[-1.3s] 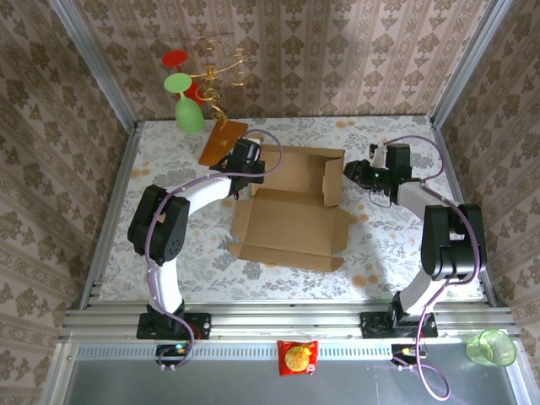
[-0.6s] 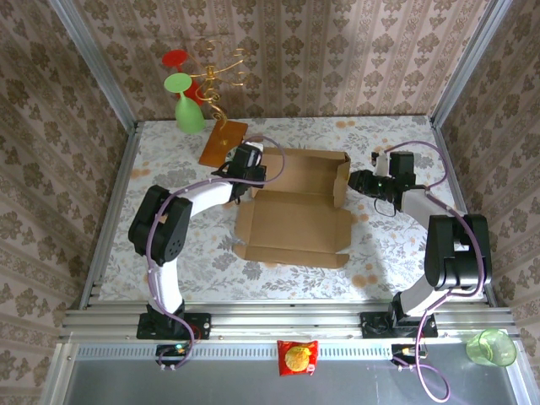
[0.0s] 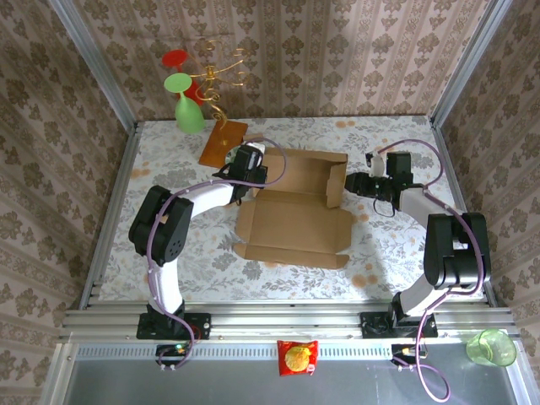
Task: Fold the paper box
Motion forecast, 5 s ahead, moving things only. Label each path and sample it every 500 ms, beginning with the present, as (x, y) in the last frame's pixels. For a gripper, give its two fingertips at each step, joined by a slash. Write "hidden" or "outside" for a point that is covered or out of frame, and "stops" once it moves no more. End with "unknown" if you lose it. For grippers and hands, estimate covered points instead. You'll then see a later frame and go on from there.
robot's right gripper: (344, 181)/(351, 183) (340, 186)/(349, 187) (339, 188)/(347, 188) (338, 186)/(347, 185) (333, 181)/(344, 179) (333, 173)/(344, 171) (338, 168)/(340, 167) stops

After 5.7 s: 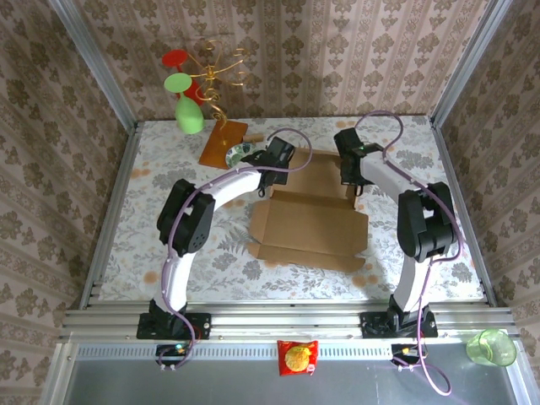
brown cardboard box: (311, 205) (313, 206) (312, 206) (310, 195) (310, 184) (313, 179) (312, 179) (311, 179) (310, 180) (297, 178) (284, 177)
robot's left gripper: (272, 171)/(273, 171) (269, 163)/(283, 164) (269, 168)/(284, 170) (259, 158)/(274, 155) (237, 209)/(256, 197) (248, 204)/(266, 190) (249, 188)/(269, 173) (254, 180)/(271, 168) (266, 174)/(266, 174) (253, 162)/(253, 162) (246, 144)/(246, 144)
robot's right gripper: (359, 178)/(361, 178) (360, 179)/(362, 179) (359, 181)/(360, 181) (362, 183)/(363, 184) (362, 194)/(363, 194) (358, 204)/(359, 204) (356, 206)/(357, 207) (355, 207)/(356, 207) (353, 209)/(354, 210) (328, 187)/(348, 205) (325, 170)/(337, 184)

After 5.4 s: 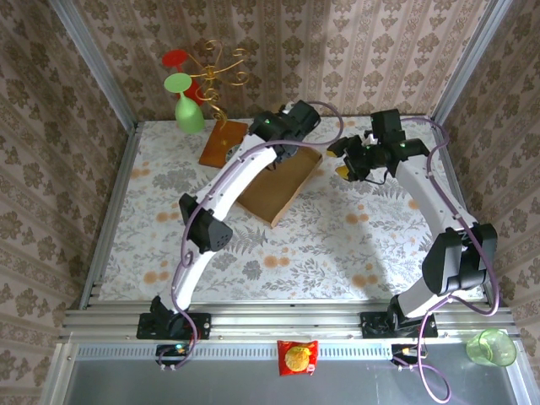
brown cardboard box: (273, 176) (273, 179) (271, 186) (272, 188) (272, 189) (271, 190) (273, 190) (273, 190) (274, 191) (276, 189) (278, 178)
robot's left gripper: (257, 134)/(257, 134) (273, 147)/(273, 147) (269, 151)/(269, 151) (269, 150)/(269, 150) (271, 149)/(271, 149) (271, 139)/(279, 152) (198, 167)/(217, 173) (203, 180)/(220, 182) (219, 175)/(226, 177) (224, 174)/(225, 174) (228, 157)/(229, 157)
robot's right gripper: (329, 154)/(337, 169) (344, 140)/(354, 154) (326, 155)/(337, 153) (316, 155)/(327, 143) (311, 150)/(315, 145) (311, 149)/(312, 149) (318, 154)/(318, 153) (318, 154)/(318, 154) (317, 154)/(317, 154) (317, 155)/(317, 155) (320, 149)/(321, 148)

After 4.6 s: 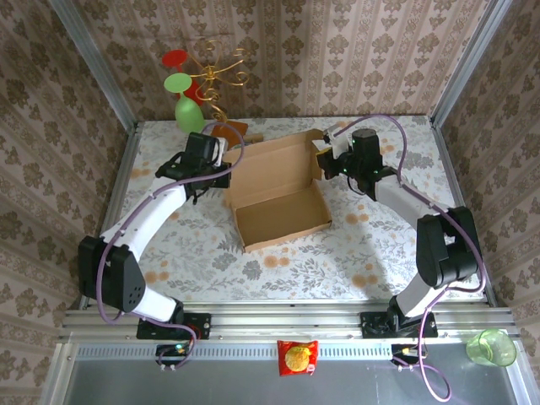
brown cardboard box: (276, 189) (279, 176) (283, 175) (284, 184) (283, 192) (282, 200) (290, 206) (297, 208) (302, 208) stops
robot's left gripper: (224, 174)/(225, 174) (230, 155)/(230, 155) (237, 155)/(237, 155) (237, 165)/(238, 165) (234, 174)/(235, 174) (235, 186)/(235, 186) (243, 193)/(243, 193) (252, 201)/(253, 201) (257, 211)/(258, 211) (248, 218)/(264, 221) (249, 233)/(263, 235)
robot's right gripper: (317, 155)/(317, 154) (322, 147)/(322, 147) (326, 152)/(326, 152) (327, 161)/(327, 161) (324, 167)/(325, 167) (322, 181)/(323, 181) (329, 187)/(343, 189) (344, 217)/(353, 224) (337, 224)/(341, 235) (334, 224)/(335, 227) (339, 226)/(339, 227)

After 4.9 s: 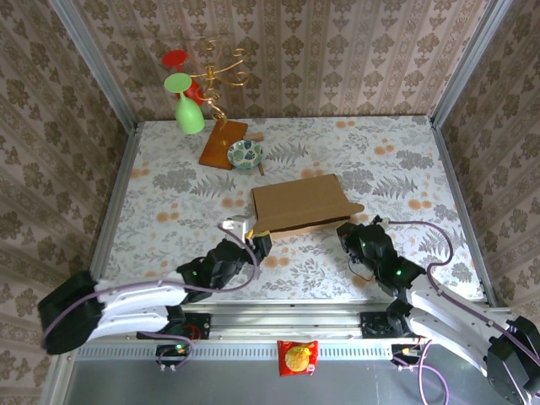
robot's left gripper: (253, 229)/(268, 232) (241, 233)/(246, 233) (227, 215)/(238, 212) (240, 217)/(254, 212) (247, 208)/(261, 201) (249, 218)/(260, 212) (258, 214)/(261, 213) (255, 210)/(255, 209) (254, 208)/(254, 208) (251, 207)/(252, 207) (249, 207)/(251, 206)
robot's right gripper: (339, 226)/(339, 227) (330, 221)/(335, 232) (327, 221)/(330, 228) (329, 226)/(337, 238) (344, 200)/(363, 213) (349, 193)/(367, 205) (346, 192)/(364, 202) (341, 194)/(358, 204) (329, 186)/(341, 198) (332, 183)/(345, 195) (317, 183)/(324, 192)

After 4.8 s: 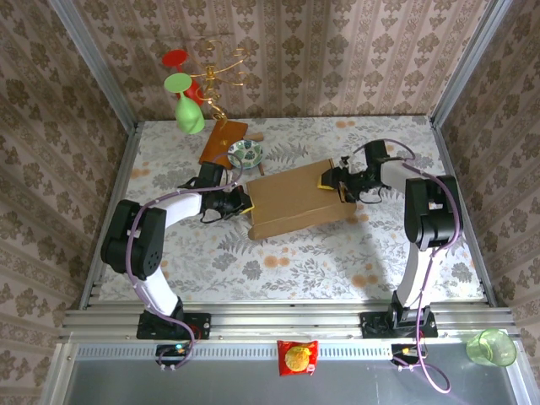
brown cardboard box: (296, 200) (299, 200) (301, 202) (305, 200) (309, 197) (316, 199) (321, 200) (323, 198) (324, 195) stops
robot's left gripper: (251, 207)/(251, 207) (232, 204)/(243, 197) (244, 174)/(260, 177) (243, 166)/(262, 183) (246, 180)/(260, 203) (251, 190)/(263, 215) (270, 182)/(278, 207) (281, 183)/(287, 205) (282, 183)/(287, 199) stops
robot's right gripper: (319, 185)/(330, 196) (317, 185)/(322, 194) (329, 197)/(332, 211) (334, 200)/(335, 215) (338, 197)/(339, 212) (346, 199)/(348, 213) (348, 198)/(351, 212) (348, 197)/(351, 211) (354, 194)/(360, 213) (373, 177)/(379, 200) (391, 158)/(397, 167)

